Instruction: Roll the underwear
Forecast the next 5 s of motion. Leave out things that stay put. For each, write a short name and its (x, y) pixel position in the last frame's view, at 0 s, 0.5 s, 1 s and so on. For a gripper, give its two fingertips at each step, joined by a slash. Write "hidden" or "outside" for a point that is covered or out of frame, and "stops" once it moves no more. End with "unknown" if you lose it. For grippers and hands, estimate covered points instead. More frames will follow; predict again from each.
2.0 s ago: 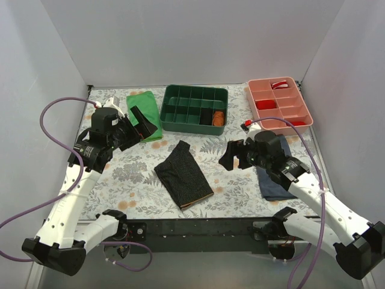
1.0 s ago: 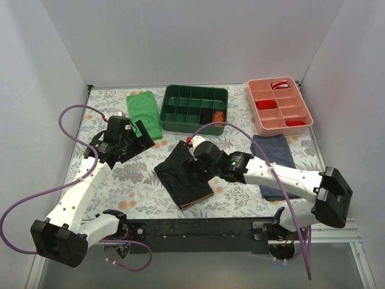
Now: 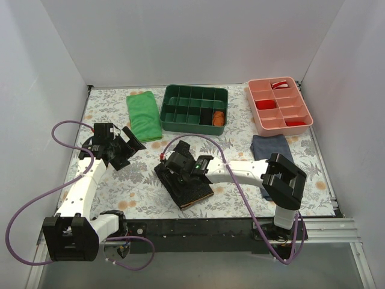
robot's left gripper: (130, 162)/(145, 148) (133, 162)/(147, 149) (134, 163)/(148, 150) (135, 163)/(149, 150) (137, 164)/(151, 151) (138, 162)/(152, 150) (138, 162)/(152, 150) (138, 164)/(152, 151) (138, 164)/(152, 151) (139, 162)/(153, 150) (154, 156)/(169, 148)
robot's right gripper: (175, 195)/(184, 188) (177, 202)/(185, 195) (177, 202)/(185, 195) (180, 201)/(185, 197) (185, 196)/(185, 196) (179, 200)/(189, 191) (181, 209)/(190, 201) (183, 204)/(189, 198) (184, 202)/(186, 200) (185, 185)/(185, 185) (192, 173)/(192, 173)

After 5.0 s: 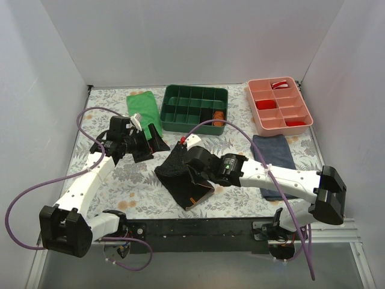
black striped underwear: (184, 177) (185, 176) (185, 176) (185, 176) (185, 175) (188, 163) (205, 159) (215, 165) (202, 172) (196, 173) (192, 174)
robot's left gripper: (154, 156)/(169, 148) (155, 170)/(170, 160) (158, 176)/(173, 166) (161, 174)/(173, 165) (170, 161)/(170, 161) (171, 123)/(171, 123) (174, 128)/(174, 128) (182, 154)/(182, 154) (165, 169)/(172, 166) (153, 171)/(171, 161) (155, 163)/(173, 153)
robot's right gripper: (192, 173)/(192, 173) (196, 168)/(196, 168) (196, 169)/(196, 169) (196, 169)/(196, 169) (199, 167)/(199, 167) (213, 152)/(213, 152) (232, 138)/(232, 138) (207, 141)/(208, 141) (184, 151)/(184, 151) (180, 158)/(192, 151) (186, 155)/(204, 146)

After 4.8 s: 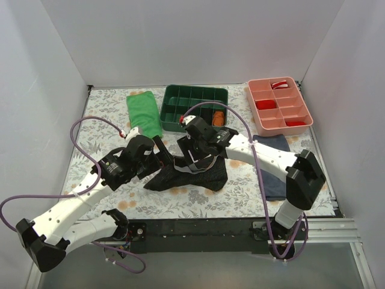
robot's left gripper: (154, 168)/(173, 158) (166, 157)/(186, 150) (153, 161)/(171, 153) (160, 160)/(175, 153) (164, 159)/(174, 154) (171, 155)/(174, 154) (170, 156)/(177, 153) (163, 157)/(173, 152) (165, 159)/(170, 157) (164, 153)/(172, 150) (163, 160)/(170, 157)
robot's right gripper: (186, 160)/(199, 153) (209, 147)/(227, 143) (219, 152)/(235, 152) (218, 151)/(232, 151) (219, 149)/(228, 150) (220, 151)/(224, 151) (222, 150)/(222, 150) stops

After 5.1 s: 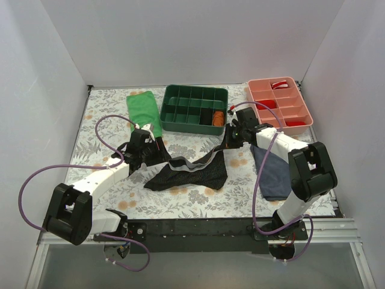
black striped underwear: (192, 172) (192, 172) (192, 172) (191, 167) (192, 167) (192, 177) (194, 180) (196, 171) stops
robot's left gripper: (163, 160)/(170, 158) (164, 164)/(169, 162) (167, 160)/(170, 160) (168, 148)/(168, 148) (158, 144)/(158, 144) (152, 153)/(152, 153) (165, 153)/(166, 153) (166, 143)/(168, 142) (157, 134)/(174, 125) (161, 173)/(175, 164) (162, 174)/(175, 164)
robot's right gripper: (221, 147)/(221, 147) (221, 147)/(221, 147) (221, 146)/(221, 146) (223, 145)/(223, 145) (233, 151)/(233, 151) (235, 158)/(235, 158) (224, 151)/(224, 151) (223, 140)/(227, 140) (223, 132)/(235, 133) (220, 158)/(220, 158) (217, 145)/(217, 145)

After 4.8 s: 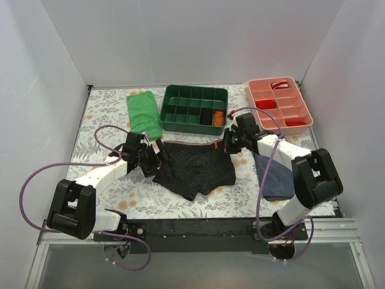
robot's left gripper: (162, 172)/(175, 162) (161, 176)/(172, 166) (153, 181)/(164, 171) (157, 167)/(169, 157) (159, 177)/(170, 167) (152, 184)/(163, 172) (163, 150)/(175, 141) (171, 147)/(182, 140) (174, 146)/(184, 140) (173, 142)/(184, 136) (169, 140)/(182, 132)
robot's right gripper: (218, 152)/(218, 152) (219, 139)/(219, 139) (223, 143)/(223, 143) (223, 140)/(223, 140) (220, 148)/(220, 148) (219, 147)/(220, 148) (215, 143)/(218, 143) (218, 173)/(219, 173) (215, 177)/(217, 177) (217, 182)/(219, 182) (220, 176)/(233, 176)

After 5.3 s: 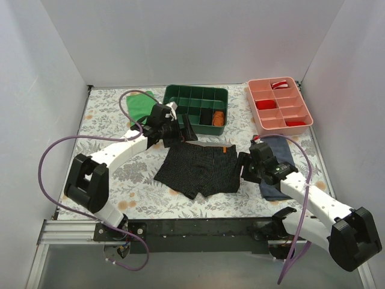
robot's left gripper: (181, 143)/(196, 139) (187, 152)/(203, 149) (184, 151)/(201, 148) (184, 145)/(202, 141) (194, 137)/(211, 134) (177, 150)/(193, 148) (165, 138)/(178, 136) (168, 139)/(180, 137) (169, 143)/(179, 141) (174, 141)/(178, 140) (174, 150)/(174, 150)
robot's right gripper: (231, 174)/(244, 178) (233, 182)/(242, 185) (235, 180)/(235, 180) (231, 177)/(231, 177) (237, 183)/(245, 186) (236, 161)/(242, 163) (233, 149)/(239, 151) (231, 148)/(237, 150) (232, 151)/(239, 152) (232, 149)/(236, 150) (232, 148)/(232, 148)

